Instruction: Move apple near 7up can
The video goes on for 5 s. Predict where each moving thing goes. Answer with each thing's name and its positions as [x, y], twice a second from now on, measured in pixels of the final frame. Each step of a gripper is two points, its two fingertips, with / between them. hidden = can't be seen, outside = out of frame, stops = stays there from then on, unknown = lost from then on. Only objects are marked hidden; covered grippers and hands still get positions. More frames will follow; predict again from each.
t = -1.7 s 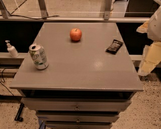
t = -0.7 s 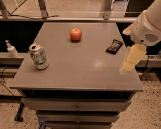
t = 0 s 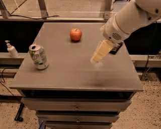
red apple: [76, 35] [76, 35] [76, 35] [76, 35] [76, 35] [76, 35] [76, 35] [76, 34] [76, 32] [71, 37] [68, 40]
robot gripper with yellow fingers: [93, 62]/[101, 29] [89, 56]/[99, 25] [85, 50]/[97, 22] [81, 45]/[94, 22] [77, 43]/[89, 24] [72, 43]/[85, 26] [71, 41]/[79, 28] [71, 39]/[77, 30] [71, 37]/[76, 27] [68, 44]/[72, 32] [65, 47]/[69, 34]

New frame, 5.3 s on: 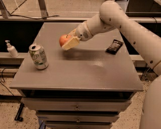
red apple: [66, 42] [61, 50] [59, 53] [57, 53] [53, 52] [50, 51] [52, 53] [55, 56] [57, 58] stops
robot gripper with yellow fingers: [63, 48]/[68, 35] [58, 56]/[62, 43] [56, 59]/[60, 46] [54, 60]/[58, 46] [51, 60]/[55, 45] [48, 59]/[51, 44] [50, 62]/[53, 46] [54, 64]/[56, 49] [56, 65]/[57, 50] stops

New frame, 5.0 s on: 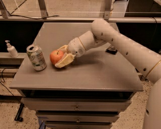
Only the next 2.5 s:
red apple: [57, 58] [56, 58] [55, 59] stops
robot gripper with yellow fingers: [56, 66]/[58, 50] [58, 69]/[56, 51] [60, 72]/[54, 51] [64, 71]/[56, 48] [70, 64]/[63, 37] [76, 56]/[71, 25]

